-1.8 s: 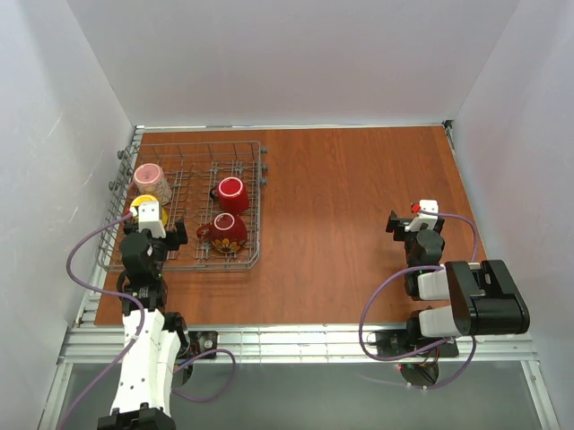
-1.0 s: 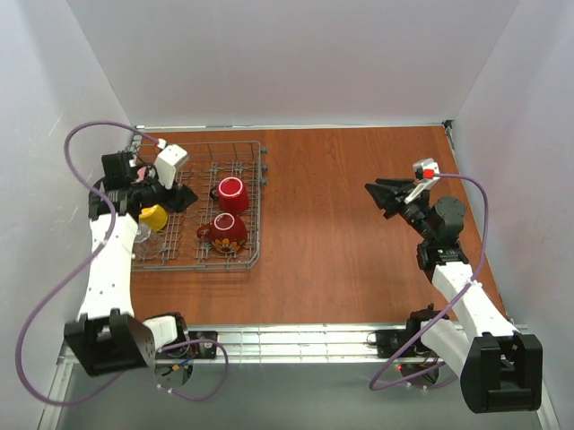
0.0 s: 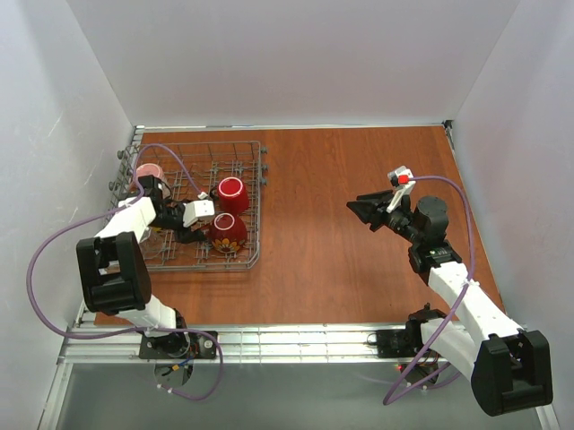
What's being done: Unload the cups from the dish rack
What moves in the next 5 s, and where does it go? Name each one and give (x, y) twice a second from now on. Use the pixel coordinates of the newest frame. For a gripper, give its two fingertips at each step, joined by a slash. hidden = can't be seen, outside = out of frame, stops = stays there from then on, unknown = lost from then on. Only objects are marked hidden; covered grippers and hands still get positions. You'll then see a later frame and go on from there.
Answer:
dark red flowered mug: (226, 233) (226, 233) (224, 233) (220, 230) (217, 219) (223, 204) (235, 191) (244, 195) (254, 199) stops
robot's left gripper: (202, 222)/(205, 239) (204, 232)/(205, 238) (203, 233)/(204, 234) (195, 224)/(195, 225) (193, 213)/(193, 215) (195, 187)/(195, 189) (210, 174)/(209, 175) (225, 177)/(225, 178) stops
robot's right gripper: (350, 207)/(357, 203) (350, 207)/(358, 203) (350, 207)/(357, 203) (349, 207)/(357, 203) (347, 209)/(355, 205) (342, 205)/(350, 201) (325, 195)/(330, 186) (297, 176)/(299, 161) (271, 189)/(267, 179) (270, 197)/(265, 190) (264, 199)/(263, 197)

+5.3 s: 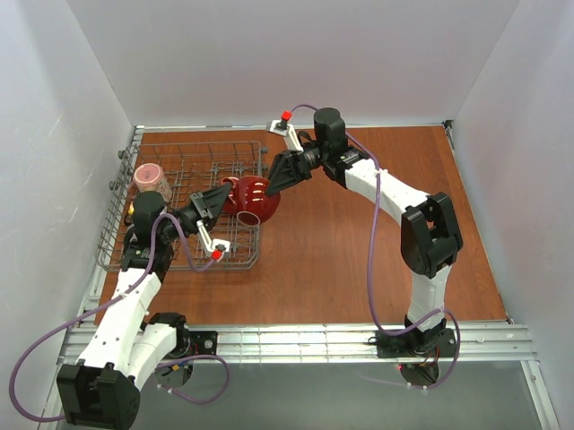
dark red flowered mug: (254, 199) (257, 198) (261, 201) (264, 202) (266, 205) (263, 207) (260, 210) (257, 210) (247, 201) (229, 186) (226, 194)
robot's left gripper: (228, 180)/(228, 181) (230, 177)/(230, 178) (234, 179)/(234, 179) (237, 179)/(237, 180) (240, 181)/(240, 181) (235, 181)/(235, 182) (234, 189)/(234, 190) (231, 190)/(231, 191) (226, 185)/(226, 186) (205, 171)/(205, 172) (195, 172)/(195, 173)
robot's right gripper: (265, 199)/(264, 198) (263, 197)/(263, 197) (266, 200)/(266, 200) (268, 202)/(268, 202) (272, 206)/(272, 206) (274, 204)/(271, 201) (278, 195)/(278, 190) (283, 183)/(289, 180) (298, 178)/(315, 175) (306, 179)/(326, 173) (288, 194)/(306, 176)

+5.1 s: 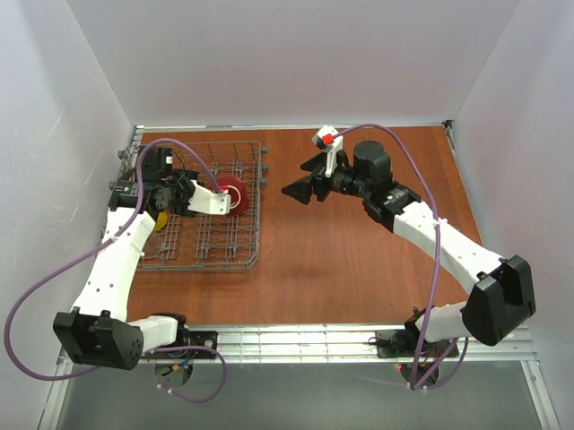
dark red flowered mug: (226, 195) (245, 195) (264, 195) (269, 194) (270, 193) (270, 192) (269, 194) (269, 196) (306, 197) (344, 198) (364, 199)
robot's left gripper: (198, 183)/(197, 184) (216, 196)/(217, 197) (245, 215)/(245, 215) (251, 217)/(251, 218) (251, 217)/(251, 217) (251, 217)/(252, 218) (251, 218)/(251, 218) (252, 219)/(252, 221) (248, 206)/(253, 215) (230, 187)/(245, 196) (221, 191)/(238, 201)
robot's right gripper: (286, 194)/(303, 173) (291, 209)/(307, 181) (318, 208)/(340, 183) (304, 201)/(320, 183) (287, 194)/(299, 176) (284, 186)/(290, 177) (283, 176)/(284, 174) (287, 179)/(287, 179) (300, 193)/(300, 193) (358, 203)/(358, 203) (390, 205)/(390, 205)

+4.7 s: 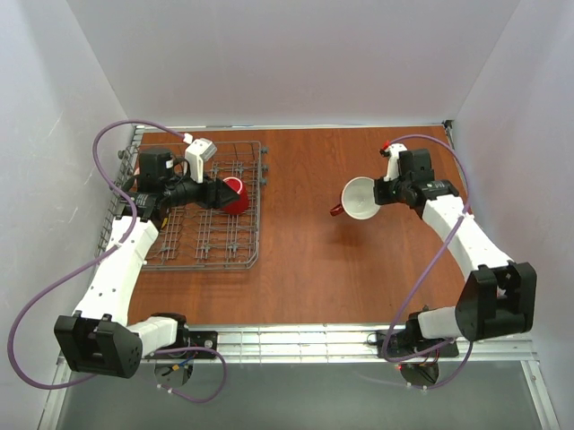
dark red flowered mug: (359, 199) (367, 200) (375, 201) (383, 202) stops
red mug with black handle: (231, 195) (231, 195) (231, 195) (231, 195) (231, 195) (231, 195) (231, 195) (231, 195) (232, 195) (233, 185) (235, 161)
robot's left gripper: (224, 190)/(241, 199) (218, 192)/(235, 202) (208, 195)/(225, 206) (208, 201)/(224, 213) (183, 179)/(195, 195) (199, 173)/(203, 192) (211, 182)/(212, 197) (216, 192)/(216, 195) (216, 194)/(216, 195) (215, 193)/(215, 193) (221, 177)/(221, 177)
robot's right gripper: (382, 205)/(382, 205) (401, 208)/(401, 208) (405, 212)/(405, 212) (401, 207)/(411, 206) (398, 190)/(413, 190) (397, 182)/(412, 181) (397, 182)/(412, 181) (395, 184)/(410, 183) (393, 183)/(408, 183) (381, 180)/(395, 176) (337, 187)/(347, 178)

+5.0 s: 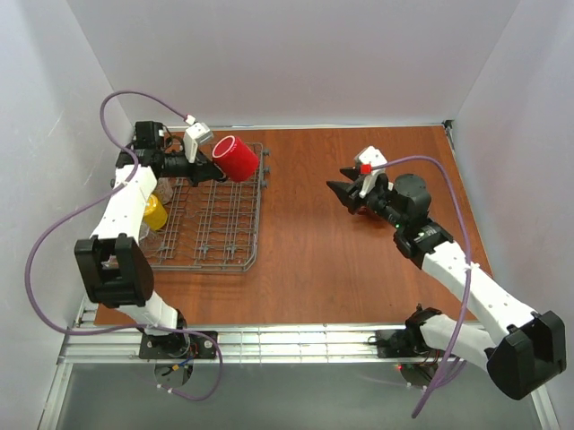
red mug with black handle: (235, 159) (241, 163) (248, 167) (248, 168) (257, 175) (306, 193) (346, 226) (375, 234) (390, 236) stops
robot's left gripper: (222, 176)/(222, 176) (232, 183)/(232, 183) (241, 190)/(241, 191) (242, 195)/(243, 196) (241, 186)/(245, 197) (229, 163)/(240, 179) (226, 162)/(238, 179) stops
robot's right gripper: (331, 185)/(341, 176) (280, 178)/(295, 160) (263, 165)/(276, 149) (265, 157)/(265, 157) (275, 167)/(275, 167) (329, 177)/(329, 177) (366, 233)/(366, 233) (398, 241)/(398, 241) (414, 246)/(414, 246) (405, 247)/(419, 244) (404, 238)/(421, 235)

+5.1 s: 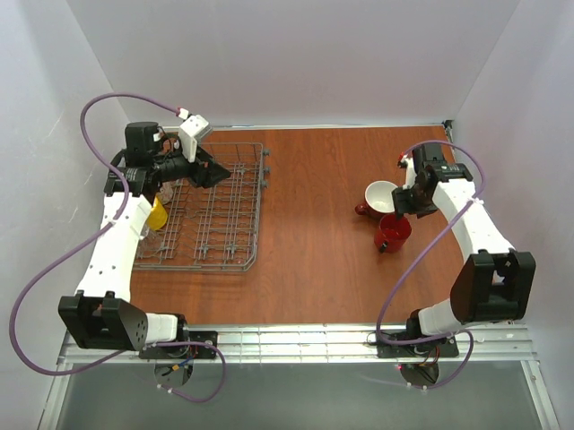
clear glass cup: (142, 237) (142, 237) (142, 237) (142, 237) (142, 237) (142, 237) (139, 235) (138, 203) (174, 169) (190, 161) (191, 161)
robot's left gripper: (213, 159)/(230, 174) (118, 176)/(144, 181) (86, 223)/(118, 226) (120, 227)/(149, 234) (124, 229)/(152, 235) (130, 233)/(150, 237) (130, 232)/(149, 236) (126, 205)/(146, 210) (159, 162)/(173, 169) (176, 159)/(185, 168) (178, 159)/(186, 168)
robot's right gripper: (404, 228)/(422, 225) (401, 202)/(420, 199) (386, 200)/(403, 197) (364, 202)/(380, 198) (364, 203)/(381, 199) (365, 204)/(382, 199) (365, 204)/(382, 199) (356, 204)/(371, 198) (292, 182)/(302, 175) (225, 174)/(230, 171) (208, 172)/(209, 170)

